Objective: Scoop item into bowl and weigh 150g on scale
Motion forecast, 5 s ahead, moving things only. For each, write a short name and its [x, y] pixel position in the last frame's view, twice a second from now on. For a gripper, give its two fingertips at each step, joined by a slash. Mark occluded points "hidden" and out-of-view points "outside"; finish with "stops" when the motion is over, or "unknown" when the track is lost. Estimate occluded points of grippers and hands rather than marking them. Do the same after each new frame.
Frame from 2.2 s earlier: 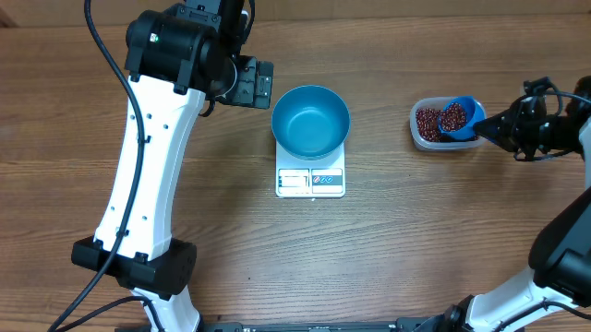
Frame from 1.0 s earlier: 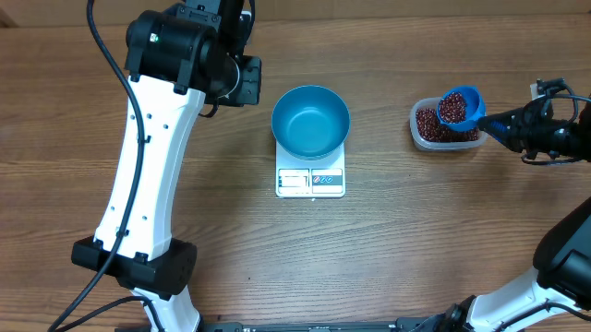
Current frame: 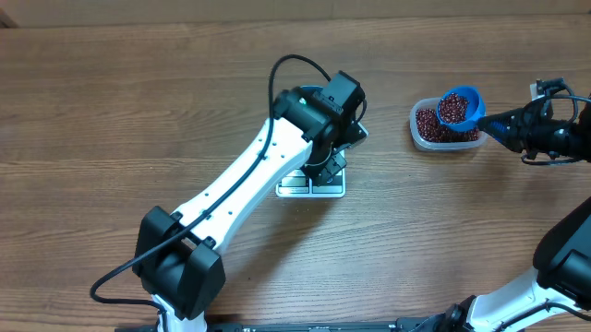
robot's left gripper: [317, 167]/[317, 167] [318, 174]/[318, 174] [325, 178]/[325, 178] [310, 181]/[310, 181] stops

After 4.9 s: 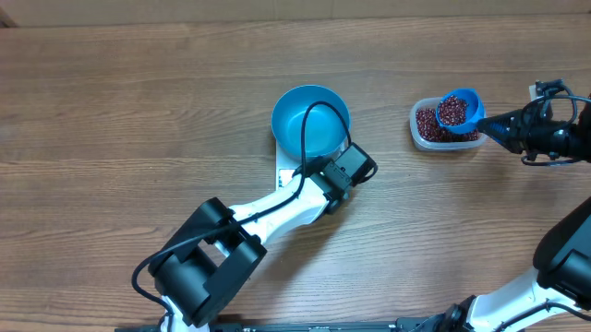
blue measuring scoop: [464, 113] [464, 113] [464, 113] [465, 112] [465, 112] [462, 107] [432, 95] [371, 88] [337, 92] [326, 99] [316, 99]
robot's left gripper: [316, 177]/[316, 177] [326, 186]/[327, 186] [272, 139]/[316, 171] [234, 146]/[281, 181] [229, 138]/[275, 170] [232, 139]/[278, 170] [236, 139]/[280, 169] stops
robot's right gripper: [478, 126]/[478, 126] [478, 126]/[478, 126] [478, 126]/[478, 126] [478, 126]/[478, 126] [478, 125]/[478, 125] [476, 126]/[476, 126] [456, 103]/[456, 103] [380, 95]/[380, 95] [347, 103]/[347, 103] [335, 110]/[335, 110] [325, 112]/[325, 112]

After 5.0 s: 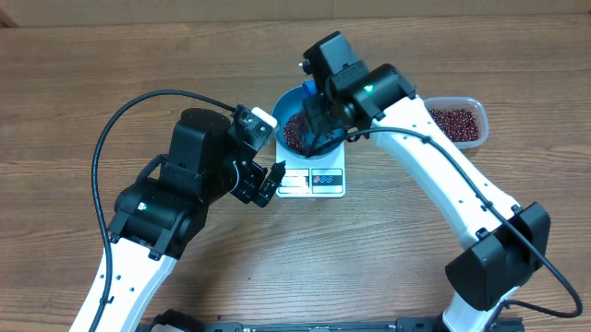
blue measuring scoop: [316, 99] hidden hidden hidden [403, 52] hidden hidden hidden hidden hidden [440, 127]
robot's right gripper: [325, 112]/[325, 112] [329, 105]/[329, 105] [331, 107]/[331, 106] [326, 108]/[326, 108] [366, 80]/[366, 80] [453, 91]/[453, 91] [458, 119]/[458, 119] [446, 133]/[446, 133] [434, 134]/[434, 134] [427, 132]/[427, 132] [428, 130]/[428, 130]

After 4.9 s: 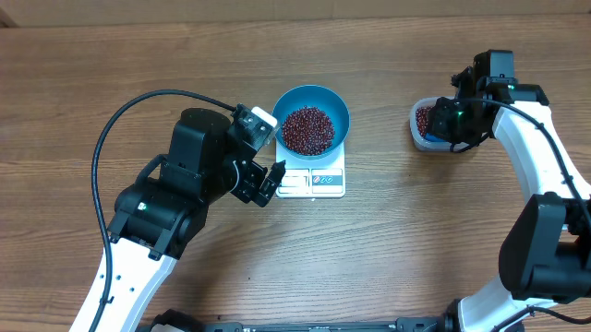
blue measuring scoop: [440, 127] [446, 125] [453, 123] [458, 122] [453, 116] [440, 102] [407, 90] [364, 89] [335, 100] [328, 105] [326, 104]
robot's right gripper: [428, 130]/[428, 130] [442, 131]/[442, 131] [453, 131]/[453, 131] [464, 130]/[464, 130] [467, 125]/[467, 125] [460, 116]/[460, 116] [428, 107]/[428, 107] [368, 104]/[368, 104] [345, 113]/[345, 113] [333, 119]/[333, 119] [331, 121]/[331, 121]

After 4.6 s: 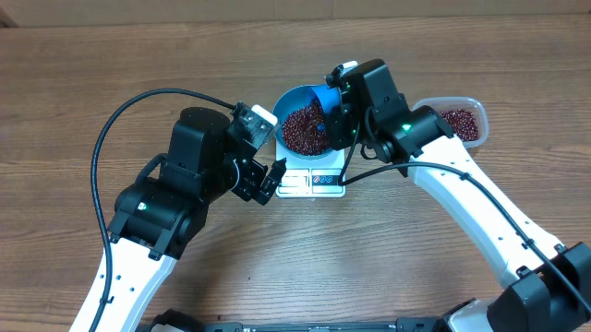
blue measuring scoop: [328, 105] [325, 104] [322, 102] [319, 101] [344, 77] [368, 53] [466, 97] hidden hidden hidden [460, 119]
robot's right gripper: [332, 120]/[332, 120] [331, 121]/[331, 121] [331, 120]/[331, 120] [336, 114]/[336, 114] [335, 111]/[335, 111] [370, 84]/[370, 84] [451, 116]/[451, 116] [435, 134]/[435, 134] [424, 134]/[424, 134] [450, 130]/[450, 130] [462, 133]/[462, 133]

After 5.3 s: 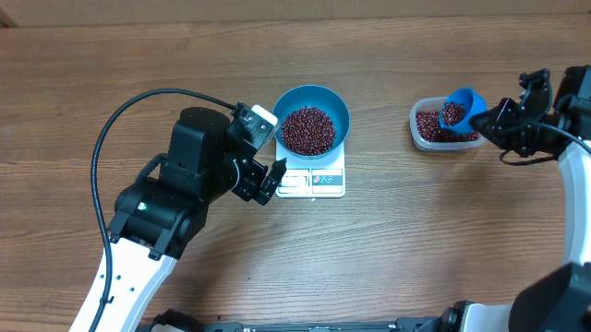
blue measuring scoop: [465, 112] [434, 100] [370, 95] [342, 97] [334, 98] [332, 90] [330, 95] [328, 97] [328, 97] [331, 93] [332, 90]
robot's right gripper: [472, 123]/[472, 123] [444, 114]/[444, 114] [368, 114]/[368, 114] [351, 112]/[351, 112] [344, 116]/[344, 116] [346, 110]/[346, 110] [342, 113]/[342, 113] [340, 114]/[340, 114] [340, 114]/[340, 114] [344, 112]/[344, 112] [346, 110]/[346, 110]

